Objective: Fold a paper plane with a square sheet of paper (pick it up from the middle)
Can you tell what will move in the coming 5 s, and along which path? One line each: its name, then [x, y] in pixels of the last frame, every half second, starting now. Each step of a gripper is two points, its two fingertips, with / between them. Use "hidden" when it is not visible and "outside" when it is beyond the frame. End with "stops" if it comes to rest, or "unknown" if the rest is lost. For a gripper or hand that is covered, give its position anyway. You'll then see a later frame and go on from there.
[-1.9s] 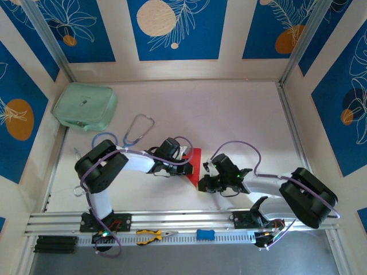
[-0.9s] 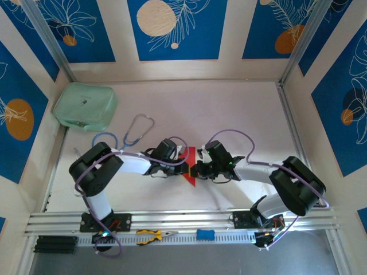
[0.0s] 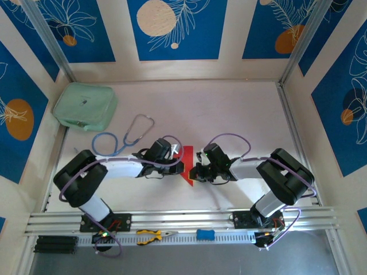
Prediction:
red folded paper: [183, 162] [183, 160] [180, 156] [178, 153] [178, 155] [178, 157] [179, 158] [181, 160] stops
robot's left gripper: [183, 169]/[184, 169] [179, 168]/[180, 168] [174, 160]/[174, 160] [175, 163]/[175, 162] [174, 165]/[175, 164] [170, 161]/[170, 160] [164, 158]/[164, 158] [177, 163]/[178, 162] [178, 167]/[178, 166] stops
robot's right gripper: [189, 177]/[190, 177] [189, 177]/[189, 177] [190, 176]/[191, 176] [185, 168]/[185, 168] [180, 169]/[180, 169] [181, 170]/[182, 170] [183, 172]/[184, 172] [185, 173]/[185, 173] [185, 170]/[186, 171] [188, 178]/[189, 179] [197, 180]/[198, 180]

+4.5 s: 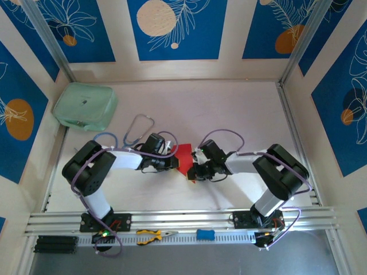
red folded paper: [182, 160] [180, 161] [178, 163] [177, 163] [177, 163] [177, 163] [178, 164] [178, 164] [177, 163] [175, 161] [174, 160]
robot's left gripper: [178, 166]/[179, 166] [176, 167]/[177, 167] [165, 163]/[172, 161] [161, 164]/[168, 161] [162, 164]/[169, 160] [162, 164]/[169, 160] [162, 165]/[170, 160] [166, 163]/[171, 158] [169, 158]/[170, 158] [167, 156]/[168, 156] [168, 155]/[168, 155]
robot's right gripper: [188, 178]/[188, 178] [197, 180]/[198, 181] [193, 170]/[197, 170] [185, 165]/[190, 166] [185, 163]/[188, 163] [185, 163]/[185, 163] [188, 163]/[188, 163] [188, 163]/[188, 163] [189, 163]/[193, 164] [186, 174]/[193, 167] [181, 172]/[185, 164]

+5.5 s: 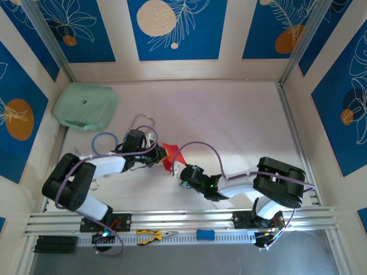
robot's left gripper: [168, 155]/[168, 155] [168, 155]/[168, 155] [167, 156]/[168, 156] [167, 156]/[168, 155] [167, 156]/[167, 156] [167, 156]/[167, 156] [162, 156]/[167, 152] [158, 154]/[164, 150] [159, 153]/[163, 151] [166, 158]/[168, 157] [170, 164]/[171, 164]

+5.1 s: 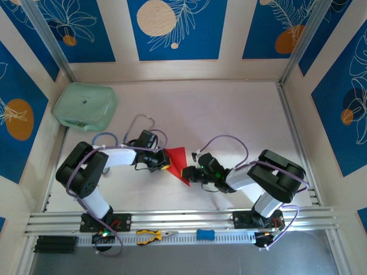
robot's left gripper: [170, 166]/[170, 165] [170, 166]/[170, 165] [169, 166]/[170, 165] [164, 162]/[170, 159] [161, 158]/[173, 152] [166, 159]/[171, 156] [167, 159]/[168, 159] stops

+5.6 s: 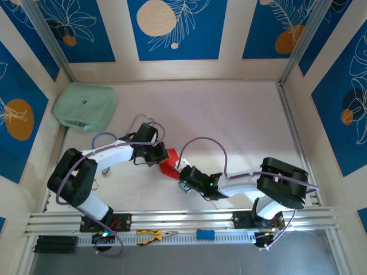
robot's left gripper: [167, 159]/[168, 159] [167, 159]/[168, 159] [167, 159]/[168, 159] [167, 159]/[168, 159] [167, 159]/[168, 159] [156, 157]/[166, 151] [159, 155]/[163, 153] [164, 157]/[164, 157] [170, 159]/[170, 159] stops
robot's right gripper: [182, 174]/[183, 173] [181, 174]/[183, 172] [182, 174]/[182, 173] [181, 174]/[183, 173] [182, 174]/[182, 174] [181, 176]/[181, 175] [178, 174]/[179, 174] stops

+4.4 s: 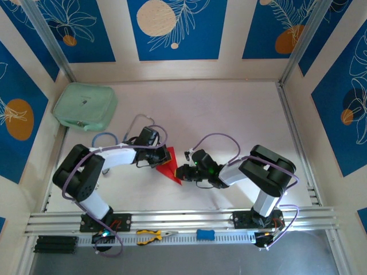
robot's right gripper: [176, 173]/[176, 173] [176, 173]/[176, 173] [176, 173]/[176, 173] [176, 173]/[176, 174] [177, 176]/[178, 176] [177, 177]/[179, 177] [178, 177]/[180, 178] [180, 178]/[180, 178] [181, 178]/[185, 178] [177, 171]/[177, 171] [173, 174]/[173, 174]

